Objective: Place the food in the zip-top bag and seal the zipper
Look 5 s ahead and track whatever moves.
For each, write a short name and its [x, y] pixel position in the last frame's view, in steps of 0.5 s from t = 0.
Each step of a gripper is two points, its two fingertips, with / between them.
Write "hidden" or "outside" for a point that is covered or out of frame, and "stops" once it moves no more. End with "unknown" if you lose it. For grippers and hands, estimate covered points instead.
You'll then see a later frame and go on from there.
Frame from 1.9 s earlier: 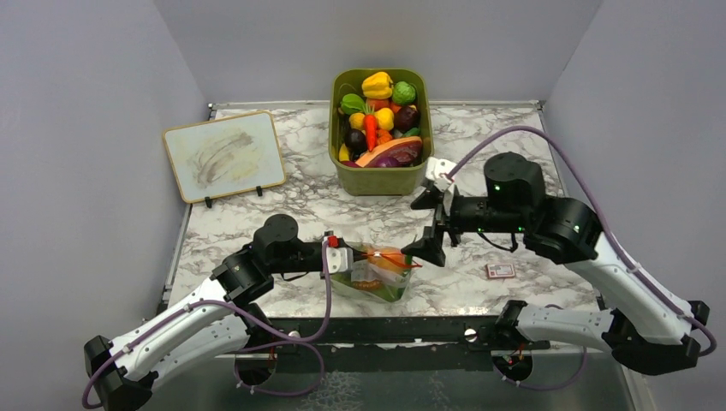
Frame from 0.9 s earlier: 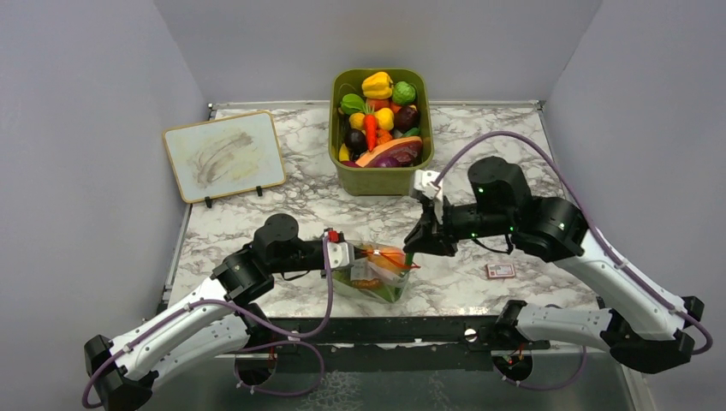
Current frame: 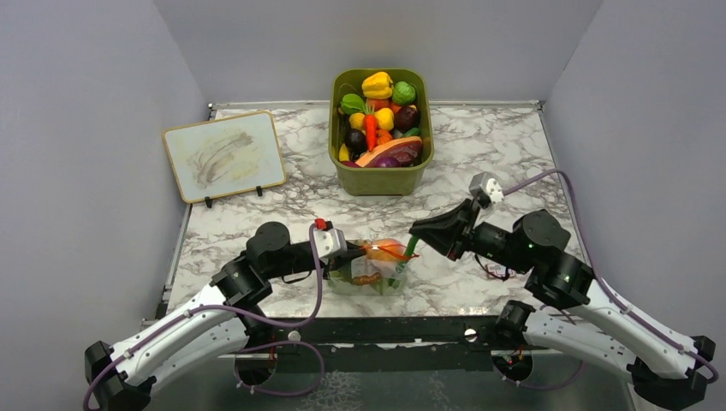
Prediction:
long green chili pepper: [405, 257] [413, 243] [401, 257] [404, 263] [407, 269] [407, 273] [405, 276] [403, 278] [402, 276] stops
robot's right gripper: [411, 224]/[412, 222] [421, 209]/[422, 208] [401, 227]/[402, 225] [410, 241]/[418, 233] [414, 232]/[422, 201] [428, 260]/[417, 234] [422, 272]/[412, 257] [421, 268]/[413, 256] [416, 262]/[415, 259] [401, 271]/[400, 269] [409, 263]/[406, 249]

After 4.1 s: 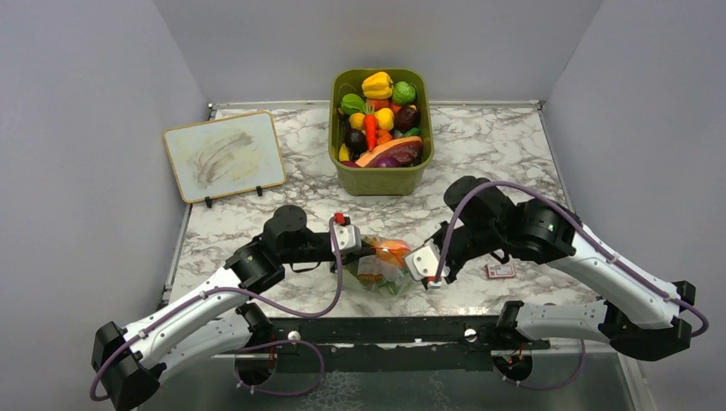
long green chili pepper: [402, 276] [403, 274] [405, 272] [406, 267] [404, 254] [404, 253] [401, 257] [403, 254] [402, 256] [397, 260] [395, 260]
green toy cabbage: [391, 279] [393, 278] [394, 276] [395, 273] [395, 265] stops
robot's left gripper: [377, 251]/[377, 251] [378, 251]/[378, 251] [378, 250]/[378, 251] [375, 242]/[375, 242] [373, 234]/[373, 234] stops
robot's right gripper: [415, 260]/[414, 258] [401, 273]/[397, 267] [414, 262]/[411, 250] [417, 251]/[421, 244] [413, 214]/[419, 211] [420, 221]/[421, 221] [409, 231]/[410, 231] [422, 218]/[435, 216] [415, 228]/[420, 227] [398, 236]/[399, 235] [402, 238]/[403, 237]

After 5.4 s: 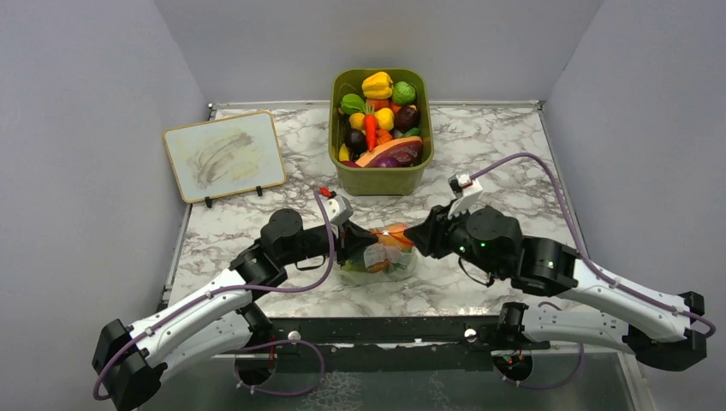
clear zip-top bag: [378, 254] [379, 254] [384, 255] [385, 258] [382, 264] [378, 267] [378, 266] [383, 266] [390, 265] [390, 269] [391, 276]
long green chili pepper: [398, 262] [398, 262] [402, 264] [402, 268] [399, 276] [395, 281] [394, 281] [397, 281] [400, 279] [397, 283] [389, 292]
orange toy pineapple: [383, 246] [385, 246] [388, 247] [389, 251] [386, 259] stops
green toy cabbage: [355, 266] [356, 267] [359, 269] [359, 272] [354, 275] [349, 276] [349, 275] [355, 274] [363, 270] [369, 275] [383, 288]
green toy cabbage: [398, 263] [399, 265] [407, 265] [410, 269] [406, 276] [402, 279] [402, 277] [409, 277] [416, 279] [413, 287] [408, 303]
robot's left gripper: [378, 237]/[378, 237] [380, 237]/[380, 237] [381, 236]/[381, 236] [382, 233]/[382, 233] [379, 241]/[379, 242] [376, 247]/[376, 247] [376, 247]/[376, 247] [376, 243]/[376, 244] [368, 241]/[368, 242] [368, 240]/[368, 240] [371, 232]/[369, 264]
robot's right gripper: [406, 229]/[414, 226] [418, 230]/[420, 229] [416, 237]/[418, 237] [400, 228]/[413, 207] [372, 240]/[375, 229] [401, 238]/[401, 237] [384, 254]/[388, 233] [394, 240]/[394, 237] [416, 245]/[417, 243] [427, 245]/[428, 242] [393, 261]/[393, 258]

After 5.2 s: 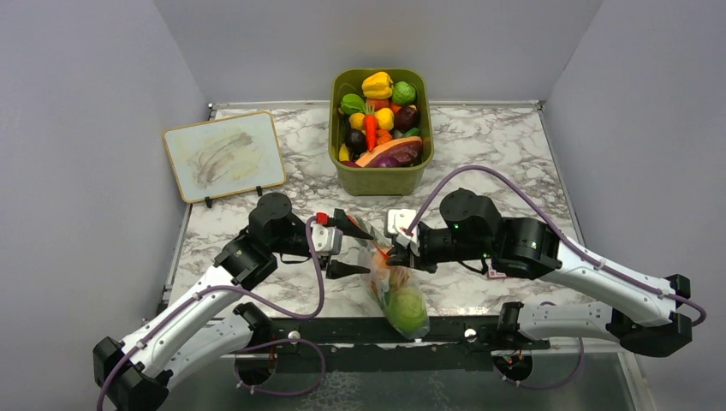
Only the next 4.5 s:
clear zip-top bag: [391, 279] [389, 275] [379, 267] [377, 266] [368, 256] [368, 245] [365, 237] [362, 228] stops
long green chili pepper: [386, 295] [386, 291] [384, 281] [385, 280] [384, 269] [387, 253] [386, 236] [385, 219] stops
orange toy pineapple: [381, 263] [375, 260] [373, 258] [372, 260] [363, 253] [365, 240] [363, 228] [361, 217] stops
green toy cabbage: [389, 293] [389, 288] [357, 269] [353, 270] [342, 275] [345, 268] [340, 257] [336, 245] stops
green toy cabbage: [406, 310] [405, 303] [396, 287] [396, 281] [389, 270] [387, 260] [382, 256] [378, 251] stops
robot's left gripper: [374, 239]/[371, 269] [383, 243]/[380, 260] [378, 236]/[378, 237] [372, 243]/[372, 243] [365, 236]/[365, 236] [368, 217]/[368, 218] [358, 194]/[366, 207] [349, 182]/[363, 199] [315, 199]/[346, 218] [283, 180]/[320, 193]
robot's right gripper: [387, 259]/[387, 256] [385, 262]/[384, 260] [405, 246]/[405, 243] [407, 257]/[409, 252] [409, 246]/[423, 228] [424, 218]/[443, 208] [420, 220]/[444, 208] [417, 226]/[442, 214] [395, 246]/[424, 233] [424, 219]/[454, 210]

